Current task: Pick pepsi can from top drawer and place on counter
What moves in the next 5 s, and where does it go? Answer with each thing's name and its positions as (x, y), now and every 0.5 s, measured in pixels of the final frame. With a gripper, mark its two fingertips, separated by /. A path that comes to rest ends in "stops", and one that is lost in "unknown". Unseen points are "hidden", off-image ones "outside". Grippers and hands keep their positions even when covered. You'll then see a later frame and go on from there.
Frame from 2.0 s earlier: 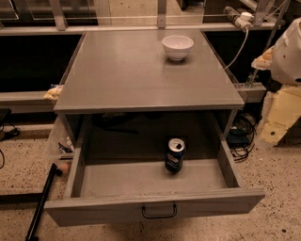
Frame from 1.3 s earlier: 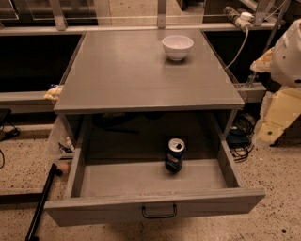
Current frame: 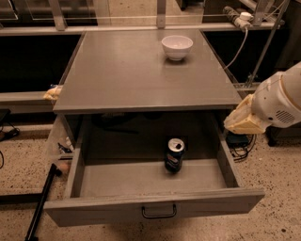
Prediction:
robot gripper with yellow fingers: (225, 126)/(225, 122) (224, 134)/(223, 130) (218, 144)/(217, 139) (204, 152)/(207, 136) (197, 168)/(205, 124) (192, 178)/(204, 118) (186, 178)/(198, 123) (179, 178)/(191, 125) (173, 177)/(184, 128) (167, 176)/(177, 131) (166, 172)/(173, 136)

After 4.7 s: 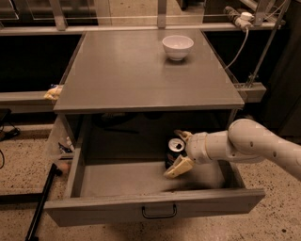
blue pepsi can: (175, 155) (175, 157) (176, 159) (178, 148) (180, 136) (176, 115) (170, 92) (165, 76) stops
robot gripper with yellow fingers: (165, 175)/(175, 132) (166, 171)/(172, 138) (167, 167)/(169, 145) (167, 155)/(171, 132) (167, 143)/(172, 119) (163, 122)/(168, 99) (158, 98)/(163, 77) (154, 80)/(159, 61) (152, 76)/(158, 59) stops

